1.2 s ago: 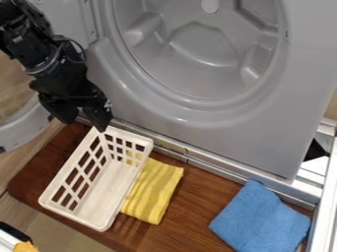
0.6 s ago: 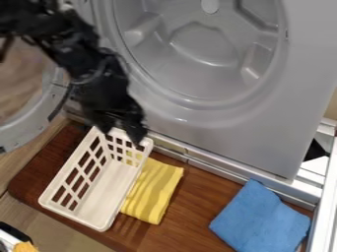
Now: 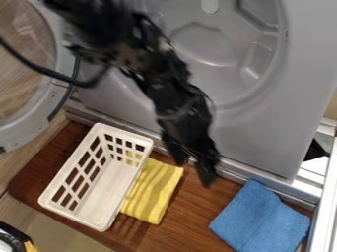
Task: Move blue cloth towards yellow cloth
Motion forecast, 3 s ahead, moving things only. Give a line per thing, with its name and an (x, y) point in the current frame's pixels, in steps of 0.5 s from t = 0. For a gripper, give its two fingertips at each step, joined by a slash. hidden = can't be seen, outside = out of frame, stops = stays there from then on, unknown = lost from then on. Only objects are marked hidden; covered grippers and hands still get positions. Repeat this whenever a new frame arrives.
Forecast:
blue cloth: (260, 223) (260, 223) (260, 223) (260, 223) (241, 225) (219, 228) (201, 230)
black robot gripper: (180, 165)/(207, 186) (224, 194)/(249, 221) (249, 206)/(273, 238) (249, 208)/(271, 239) (230, 208)/(251, 241) (206, 207)/(227, 241) (181, 208)/(204, 241)

